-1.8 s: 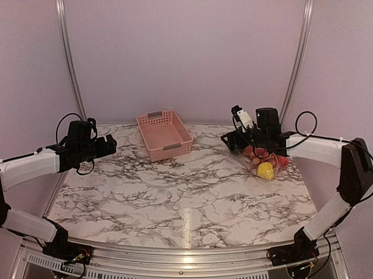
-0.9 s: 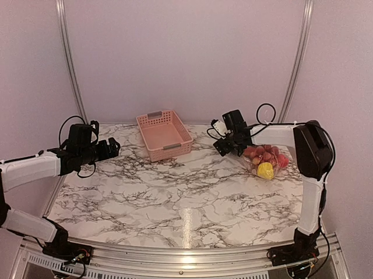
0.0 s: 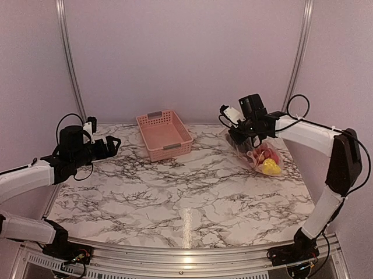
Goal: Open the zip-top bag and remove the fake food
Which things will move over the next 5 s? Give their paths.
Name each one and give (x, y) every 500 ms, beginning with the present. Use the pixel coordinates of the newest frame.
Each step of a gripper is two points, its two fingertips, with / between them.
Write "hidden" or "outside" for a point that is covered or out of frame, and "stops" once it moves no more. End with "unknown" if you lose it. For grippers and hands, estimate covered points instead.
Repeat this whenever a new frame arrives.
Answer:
clear zip-top bag: (255, 154) (236, 153) (207, 171) (195, 177) (193, 178) (191, 178) (189, 178) (186, 178) (186, 180) (190, 175) (190, 168)
dark purple eggplant: (245, 144) (231, 142) (205, 165) (191, 170) (188, 172) (185, 173) (184, 173) (184, 173) (182, 175) (188, 172) (193, 167)
green cucumber: hidden (217, 149) (184, 177) (169, 182) (166, 185) (163, 187) (163, 187) (162, 187) (162, 189) (165, 187) (165, 182)
red-orange mango: hidden (224, 156) (197, 181) (184, 186) (181, 188) (179, 189) (178, 189) (177, 189) (176, 191) (180, 188) (180, 184)
bunch of red lychees: (262, 156) (238, 170) (217, 187) (205, 194) (203, 195) (202, 195) (200, 195) (199, 195) (199, 196) (200, 196) (198, 193)
red apple: (272, 157) (246, 169) (227, 185) (214, 190) (211, 190) (209, 191) (208, 191) (207, 191) (206, 193) (208, 190) (206, 186)
yellow pear-shaped fruit: (270, 167) (258, 184) (243, 193) (231, 198) (228, 197) (226, 196) (225, 197) (224, 197) (223, 198) (225, 194) (222, 190)
robot's left gripper: (102, 145)/(120, 141) (118, 137)/(133, 141) (148, 122)/(159, 140) (173, 145)/(177, 155) (167, 150)/(168, 150) (166, 147)/(168, 152) (179, 129)/(184, 140) (187, 135)/(190, 141) (187, 138)/(188, 140) (179, 140)/(180, 142) (163, 142)/(164, 144)
robot's right gripper: (232, 132)/(232, 132) (234, 125)/(234, 125) (203, 144)/(203, 144) (191, 149)/(191, 149) (193, 147)/(193, 141) (193, 141)/(193, 141) (191, 141)/(191, 141) (191, 141)/(191, 141) (190, 142)/(190, 142) (199, 135)/(199, 135) (209, 127)/(209, 127)

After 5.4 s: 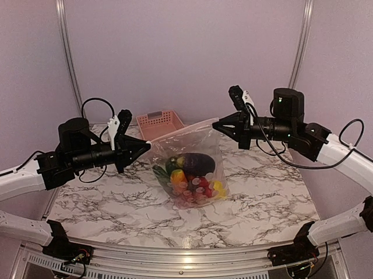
clear zip-top bag: (189, 163) (191, 160) (193, 161) (197, 170) (197, 177) (199, 179) (202, 179) (206, 174) (223, 154) (226, 150) (221, 156)
dark purple eggplant: (195, 163) (200, 162) (207, 167) (217, 181) (214, 191) (215, 194) (216, 194) (218, 190) (231, 173) (234, 167) (230, 168)
round green pepper: (174, 166) (180, 163) (186, 163) (193, 171) (193, 176) (194, 177) (196, 178) (198, 175) (217, 154) (219, 148) (215, 150)
green cucumber: (163, 178) (169, 174) (174, 171) (176, 173) (174, 176) (175, 176) (177, 176) (182, 171) (203, 148) (211, 143) (208, 147)
red-orange mango: (179, 181) (184, 179) (188, 180) (191, 187) (188, 193) (188, 194) (189, 195) (193, 190) (208, 167) (214, 161) (212, 164)
bunch of red lychees: (195, 191) (199, 188) (202, 189) (204, 198) (204, 205) (204, 207) (204, 207) (203, 203) (215, 180) (225, 171) (228, 165)
red apple: (203, 184) (207, 182) (210, 184) hidden hidden hidden hidden hidden hidden hidden (233, 154)
yellow pear-shaped fruit: (219, 188) (222, 187) (223, 191) (222, 203) (218, 212) (218, 214) (219, 215) (220, 213) (228, 193) (239, 181) (245, 177)
robot's left gripper: (148, 144)/(149, 146) (139, 144)/(140, 145) (149, 140)/(150, 142) (153, 144)/(154, 145) (155, 146)/(156, 148) (162, 145)/(163, 147) (164, 145)/(165, 147) (159, 130)/(167, 145) (144, 118)/(161, 131) (138, 126)/(159, 128) (135, 142)/(155, 140)
robot's right gripper: (214, 124)/(214, 124) (222, 123)/(222, 123) (216, 132)/(216, 132) (216, 135)/(221, 117) (206, 123)/(210, 110) (192, 144)/(196, 131) (196, 146)/(200, 140) (203, 138)/(203, 138) (228, 116)/(228, 116) (240, 117)/(240, 117) (208, 132)/(208, 132)

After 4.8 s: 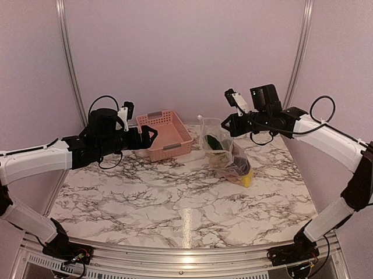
clear zip-top bag: (225, 152) (214, 161) (211, 164) (210, 168) (208, 173) (205, 174) stops
dark purple eggplant: (235, 166) (223, 172) (220, 174) (217, 177) (212, 181) (212, 183) stops
round green pepper: (217, 148) (212, 154) (210, 157) (208, 161) (203, 166) stops
green cucumber: (212, 144) (201, 151) (199, 154) (196, 158) (193, 165) (194, 166) (194, 167) hidden hidden hidden hidden
red-orange mango: (216, 161) (206, 168) (204, 170) (202, 174) (204, 174) (203, 175) (202, 176) (199, 179) (199, 179) (200, 179) (202, 177)
bunch of red lychees: (230, 168) (225, 162) (224, 162) (224, 165) (223, 167) stops
red apple: (237, 152) (228, 157) (228, 158) (229, 160) (229, 163) stops
yellow pear-shaped fruit: (246, 177) (243, 177) (242, 177) (241, 177) stops
robot's left gripper: (136, 134)/(156, 133) (137, 149)/(156, 147) (162, 162)/(176, 161) (179, 165)/(182, 164) (168, 174)/(168, 174) (158, 176)/(164, 174) (178, 173)/(184, 176) (182, 173)/(188, 174) (186, 171)/(192, 171) (193, 169)/(202, 167) (196, 172)/(200, 171)
robot's right gripper: (222, 125)/(222, 125) (200, 139)/(200, 139) (197, 143)/(197, 143) (191, 150)/(191, 150) (190, 157)/(190, 157) (184, 162)/(184, 162) (184, 161)/(184, 161) (176, 161)/(176, 161) (174, 160)/(174, 160) (176, 158)/(176, 158) (178, 160)/(178, 160)

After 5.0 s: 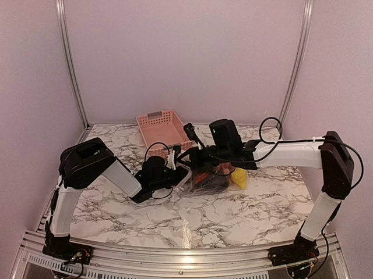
clear zip-top bag: (207, 176) (207, 176) (207, 176) (207, 176) (207, 175) (207, 175) (205, 175) (202, 177) (200, 178) (201, 179) (201, 182)
dark purple eggplant: (210, 184) (209, 184) (209, 185) (206, 185) (205, 185) (201, 185) (194, 187) (189, 188) (186, 188) (184, 192) (184, 197)
round green pepper: (203, 165) (202, 165) (202, 164) (203, 163) (203, 163) (201, 163) (196, 164) (191, 166) (188, 167) (188, 169) (186, 174)
red-orange mango: (202, 177) (201, 176) (201, 177) (201, 177) (201, 177) (200, 176) (194, 177) (188, 178) (186, 180) (184, 182) (188, 186)
bunch of red lychees: (223, 169) (224, 170) (224, 170) (223, 167) (222, 168) (219, 169) (215, 172) (211, 175) (210, 176) stops
red apple: (227, 165) (227, 165) (227, 165) (224, 157) (224, 157) (224, 157) (223, 158) (221, 160) (220, 161) stops
yellow pear-shaped fruit: (238, 178) (239, 178) (239, 178) (238, 177) (238, 177) (235, 179) (231, 183) (227, 187) stops
robot's left gripper: (196, 172)/(200, 171) (190, 171)/(196, 170) (193, 173)/(201, 171) (190, 173)/(198, 170) (189, 173)/(199, 170) (189, 173)/(199, 170) (182, 175)/(194, 170) (182, 170)/(189, 166) (177, 171)/(181, 168) (176, 172)/(186, 169) (170, 179)/(181, 185)
robot's right gripper: (178, 160)/(178, 160) (180, 160)/(180, 160) (180, 161)/(180, 161) (211, 139)/(220, 138) (228, 155)/(236, 155) (228, 159)/(228, 159) (222, 161)/(222, 161) (220, 163)/(220, 163) (225, 161)/(225, 161) stops

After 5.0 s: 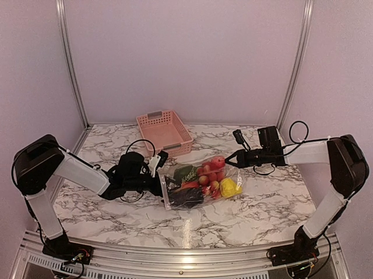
clear zip-top bag: (200, 182) (203, 185) (210, 185) (210, 184) (212, 181) (212, 181) (212, 183) (212, 184) (212, 185) (208, 186) (208, 187)
dark purple eggplant: (184, 197) (186, 201) (195, 200) (188, 194) (166, 196) (146, 165) (154, 147) (163, 130) (164, 129) (161, 131) (163, 132)
round green pepper: (185, 174) (185, 176) (192, 174) (193, 174) (196, 173) (194, 175) (191, 184) (187, 192) (186, 195) (182, 196) (182, 196)
red-orange mango: (188, 187) (187, 188) (197, 185) (200, 185) (202, 185) (202, 186) (202, 187) (202, 188) (202, 188) (199, 189) (199, 189)
bunch of red lychees: (210, 179) (212, 180) (217, 177) (219, 177) (224, 177) (224, 177) (224, 178) (224, 178) (224, 179) (220, 180) (220, 181)
red apple: (218, 163) (218, 163) (222, 160) (225, 161) (231, 160) (232, 161) (232, 161) (232, 161) (232, 161) (228, 163) (228, 163)
yellow pear-shaped fruit: (230, 187) (231, 187) (237, 186) (239, 187) (243, 186) (244, 186) (244, 187) (244, 188) (244, 188) (241, 190) (241, 191)
robot's left gripper: (169, 180)/(180, 186) (171, 192)/(180, 203) (184, 197)/(191, 209) (176, 195)/(182, 203) (157, 200)/(165, 207) (135, 177)/(144, 178) (147, 130)/(156, 128) (157, 130)/(166, 129) (154, 131)/(164, 129) (149, 133)/(163, 131) (139, 149)/(154, 149)
robot's right gripper: (226, 161)/(226, 161) (226, 161)/(226, 161) (230, 160)/(230, 160) (233, 160)/(233, 160) (239, 158)/(239, 158) (240, 158)/(240, 158) (240, 159)/(240, 159) (239, 160)/(239, 160) (238, 162)/(238, 162) (232, 166)/(232, 166) (232, 168)/(232, 168)

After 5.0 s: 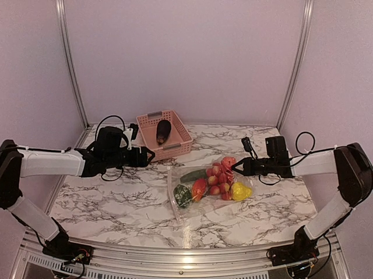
round green pepper: (182, 196) (182, 196) (183, 196) (181, 195) (169, 194) (155, 173) (152, 123) (148, 121) (149, 126) (148, 132) (149, 134)
robot's left gripper: (139, 154)/(154, 154) (148, 189)/(160, 190) (166, 189)/(179, 191) (175, 190)/(191, 193) (167, 193)/(180, 195) (148, 172)/(161, 171) (146, 120)/(159, 118) (142, 118)/(153, 118) (140, 118)/(155, 118) (134, 131)/(146, 130) (141, 174)/(149, 175)
robot's right gripper: (232, 168)/(232, 168) (232, 169)/(232, 169) (232, 169)/(232, 169) (232, 169)/(232, 169) (232, 168)/(232, 168) (234, 168)/(234, 168) (234, 169)/(234, 169) (233, 171)/(233, 171) (231, 173)/(231, 173) (230, 176)/(230, 176) (230, 177)/(230, 177)

